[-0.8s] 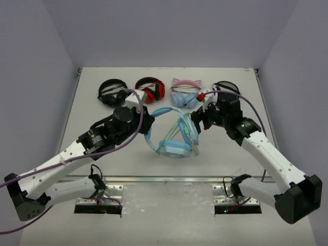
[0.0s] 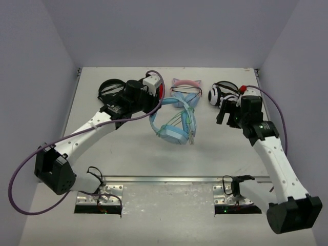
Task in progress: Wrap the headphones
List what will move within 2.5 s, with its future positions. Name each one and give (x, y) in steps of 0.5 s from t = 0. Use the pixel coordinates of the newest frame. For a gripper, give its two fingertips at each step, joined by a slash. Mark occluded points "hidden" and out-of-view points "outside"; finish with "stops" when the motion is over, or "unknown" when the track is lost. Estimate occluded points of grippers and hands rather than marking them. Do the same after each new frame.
light blue headphones with green cable: (174, 121) (183, 127) (183, 133) stops
robot's left gripper: (159, 105)/(161, 106) (179, 107)/(180, 108) (181, 115)/(182, 117) (183, 114)/(187, 121) (161, 88)/(178, 95) (88, 113)/(110, 104)
robot's right gripper: (218, 117)/(237, 120) (219, 124)/(239, 125) (216, 135)/(234, 134) (213, 138)/(230, 135) (216, 136)/(234, 135) (231, 135)/(252, 136)

